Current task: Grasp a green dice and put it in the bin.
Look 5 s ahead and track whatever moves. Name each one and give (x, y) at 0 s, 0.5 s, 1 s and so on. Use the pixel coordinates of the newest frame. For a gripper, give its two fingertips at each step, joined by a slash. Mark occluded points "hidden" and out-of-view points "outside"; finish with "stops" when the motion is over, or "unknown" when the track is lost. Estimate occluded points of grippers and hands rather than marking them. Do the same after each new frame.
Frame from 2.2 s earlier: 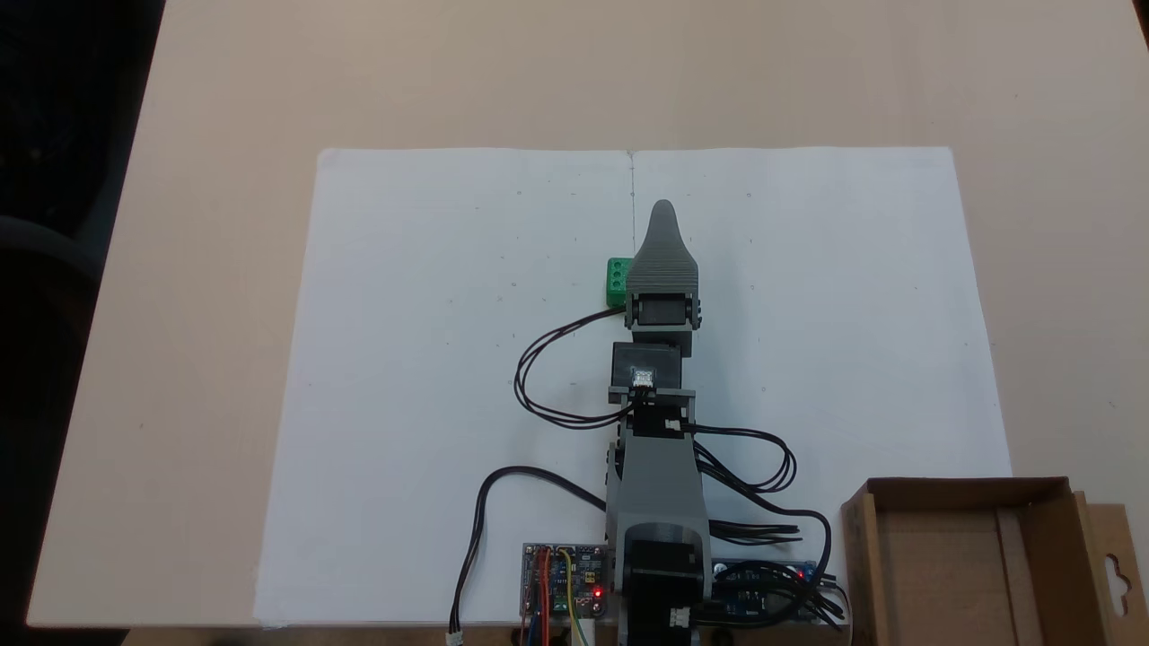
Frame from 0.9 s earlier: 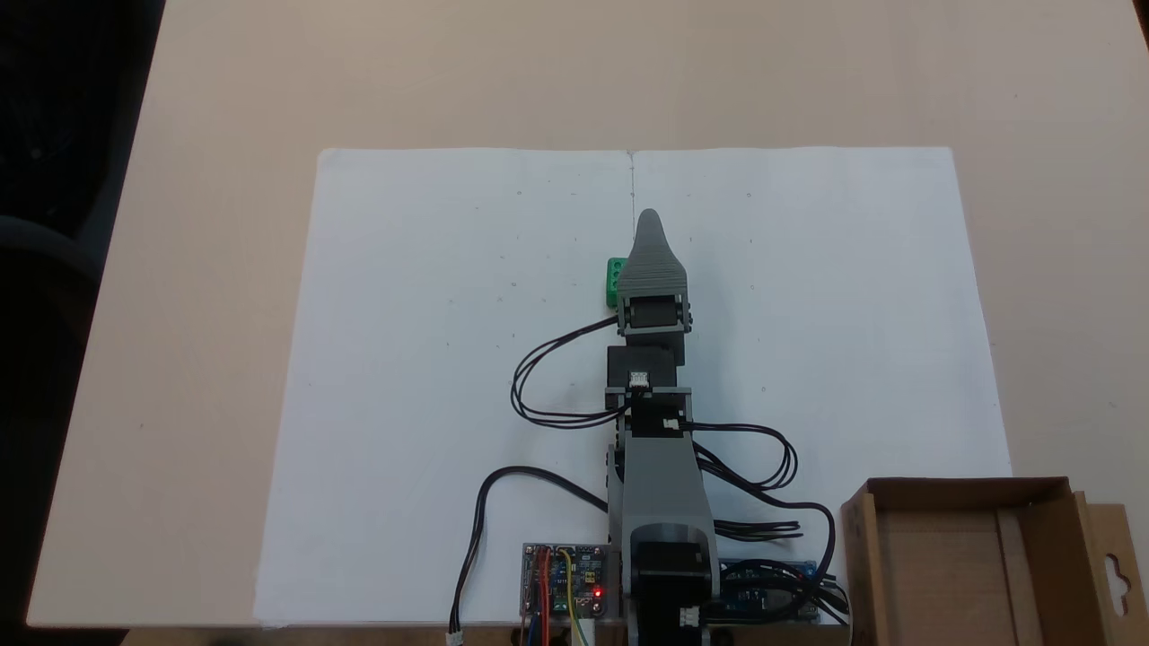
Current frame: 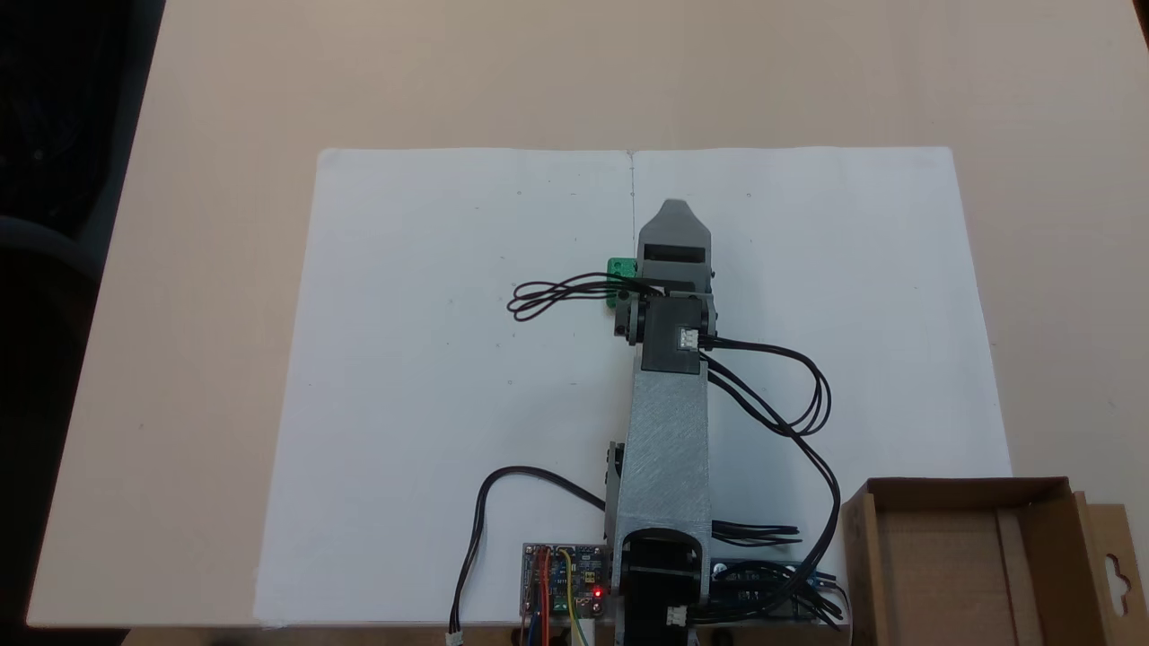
gripper: (676, 179)/(668, 243) (660, 209)/(649, 271) (640, 214)/(632, 272) (633, 211)/(626, 268) (631, 218)/(623, 273) (630, 228)/(623, 280) (630, 238)/(623, 288) (630, 244)/(623, 291) (629, 249)/(623, 284) (628, 256)/(624, 288) (627, 260)/(623, 286)

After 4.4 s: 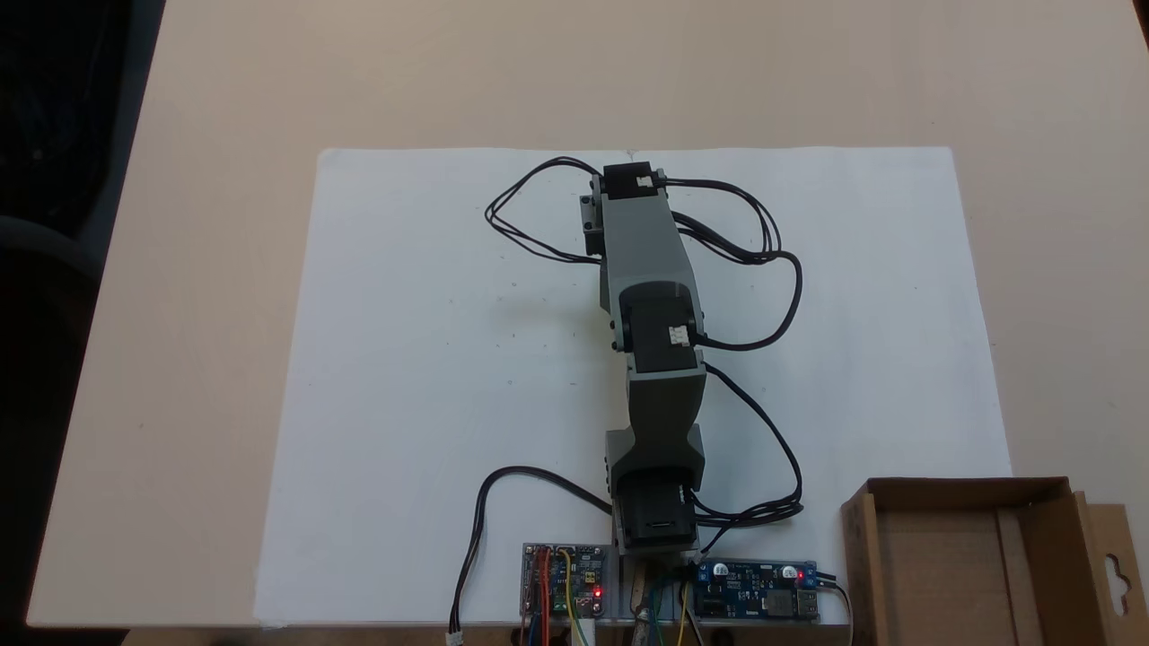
gripper: (628, 252)/(623, 285) (627, 261)/(623, 286) (692, 208)/(681, 234) (904, 195)/(876, 217) (1070, 315)/(1032, 331) (1129, 496)/(1084, 502) (1050, 547)/(1011, 554) (1109, 527)/(1036, 543) (1136, 127)/(1070, 177) (775, 6)/(753, 72) (680, 161)/(670, 212)

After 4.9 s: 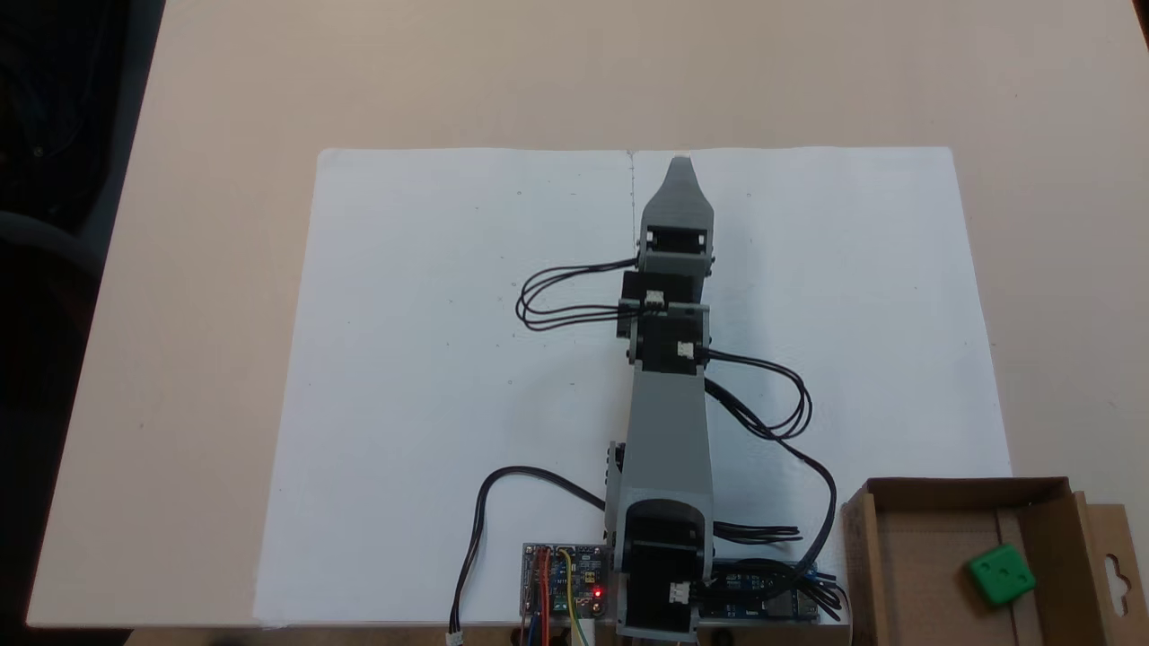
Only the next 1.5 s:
gripper: (682, 138)/(672, 192) (652, 214)/(648, 256) (655, 202)/(651, 230) (660, 204)/(655, 213)

